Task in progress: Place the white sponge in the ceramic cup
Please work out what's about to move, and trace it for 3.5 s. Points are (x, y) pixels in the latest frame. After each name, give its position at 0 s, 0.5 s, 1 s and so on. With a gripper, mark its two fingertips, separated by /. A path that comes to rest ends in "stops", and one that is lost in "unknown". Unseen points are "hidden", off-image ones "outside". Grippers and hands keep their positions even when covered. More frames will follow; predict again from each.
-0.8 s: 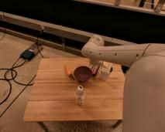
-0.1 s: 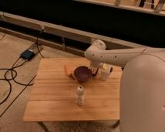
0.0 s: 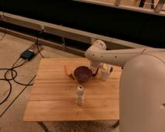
robot gripper: (92, 72)/(106, 70) (93, 72)/(105, 71) (91, 72)/(104, 72) (90, 71)/(105, 71) (91, 71)/(106, 71) (89, 71)/(103, 71) (85, 72)/(97, 73) (82, 72)/(94, 73)

